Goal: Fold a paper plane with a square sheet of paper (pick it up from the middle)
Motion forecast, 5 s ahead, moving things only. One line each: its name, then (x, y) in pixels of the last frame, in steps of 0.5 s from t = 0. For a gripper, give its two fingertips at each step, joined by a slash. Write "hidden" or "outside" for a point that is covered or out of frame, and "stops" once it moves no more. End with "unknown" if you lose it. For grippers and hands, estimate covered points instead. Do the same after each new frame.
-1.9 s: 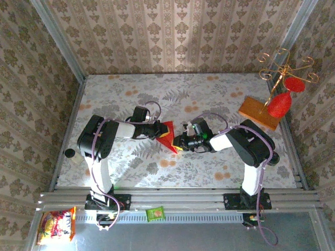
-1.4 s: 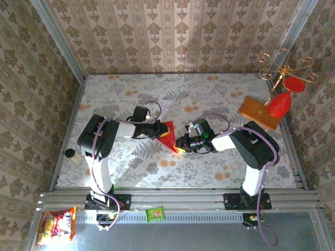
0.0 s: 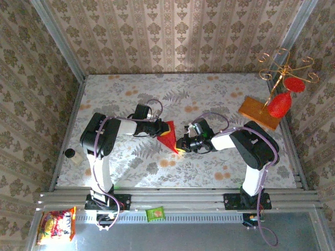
robot's right gripper: (175, 147)/(177, 148) (175, 142)/(182, 144) (173, 137)/(181, 138) (176, 140)/(182, 141) (178, 140)/(182, 141) (178, 140)/(182, 141) (176, 139)/(182, 139) (176, 141)/(181, 141) stops

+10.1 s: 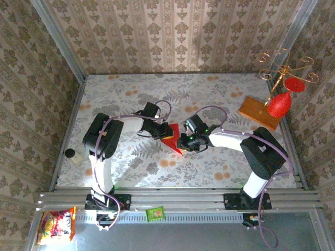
robot's right gripper: (178, 146)/(181, 147) (179, 151)/(181, 151) (178, 152)/(180, 152) (178, 151)/(180, 152) (180, 150)/(185, 152) (176, 143)/(177, 143) (174, 144)/(175, 144) (173, 144)/(174, 144) (175, 145)/(175, 145) (177, 149)/(177, 149) (175, 146)/(175, 146)

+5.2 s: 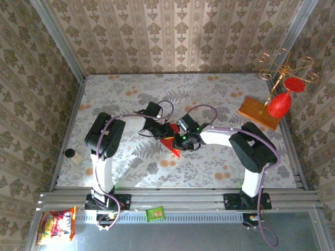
robot's left gripper: (173, 137)/(174, 137) (173, 137)/(173, 137) (173, 137)/(173, 137) (173, 137)/(173, 137) (173, 137)/(173, 137) (173, 137)/(174, 137) (173, 130)/(174, 130) (176, 136)/(176, 136) (176, 139)/(177, 139) (170, 132)/(170, 132) (158, 119)/(159, 119)
robot's right gripper: (174, 147)/(175, 147) (175, 149)/(176, 149) (177, 152)/(178, 152) (179, 155)/(180, 155) (183, 157)/(185, 157) (177, 149)/(177, 149) stops

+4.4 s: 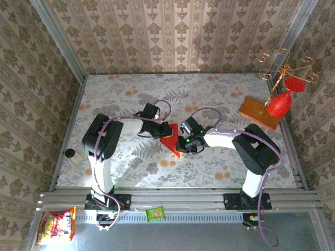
red folded paper: (170, 138) (170, 137) (170, 136) (170, 136) (170, 136) (169, 134) (168, 119) (167, 111) (167, 108) stops
robot's left gripper: (172, 134)/(172, 134) (161, 121)/(162, 121) (149, 116)/(153, 114) (138, 130)/(150, 123) (140, 126)/(151, 120) (145, 126)/(153, 119) (157, 133)/(165, 126) (165, 132)/(172, 124) (169, 124)/(173, 119) (170, 122)/(172, 119) (171, 120)/(172, 119)
robot's right gripper: (178, 150)/(179, 150) (178, 150)/(178, 150) (176, 143)/(180, 144) (180, 133)/(186, 135) (174, 131)/(178, 132) (174, 129)/(174, 129) (173, 113)/(174, 113) (174, 106)/(175, 107) (176, 104)/(176, 104) (177, 105)/(177, 106) (177, 104)/(178, 107)

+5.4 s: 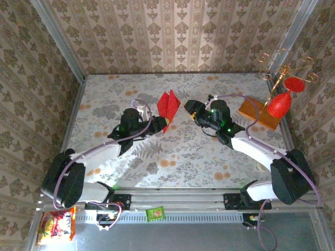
red folded paper: (168, 109) (162, 108) hidden hidden (165, 126) (165, 126) (166, 128) (173, 135) (177, 139) stops
robot's left gripper: (168, 121)/(169, 121) (157, 121)/(158, 121) (153, 128)/(154, 129) (157, 134)/(165, 140) (154, 131)/(164, 132) (160, 132)/(167, 132) (158, 131)/(164, 131) (172, 143)/(176, 143) (173, 139)/(176, 139) (171, 142)/(174, 141) (170, 141)/(172, 141)
robot's right gripper: (185, 103)/(190, 110) (194, 114)/(202, 121) (201, 115)/(210, 121) (206, 116)/(214, 123) (203, 118)/(212, 126) (201, 119)/(211, 127) (197, 121)/(207, 128) (187, 134)/(193, 138) (185, 141)/(187, 143) (184, 140)/(187, 141) (188, 143)/(193, 147)

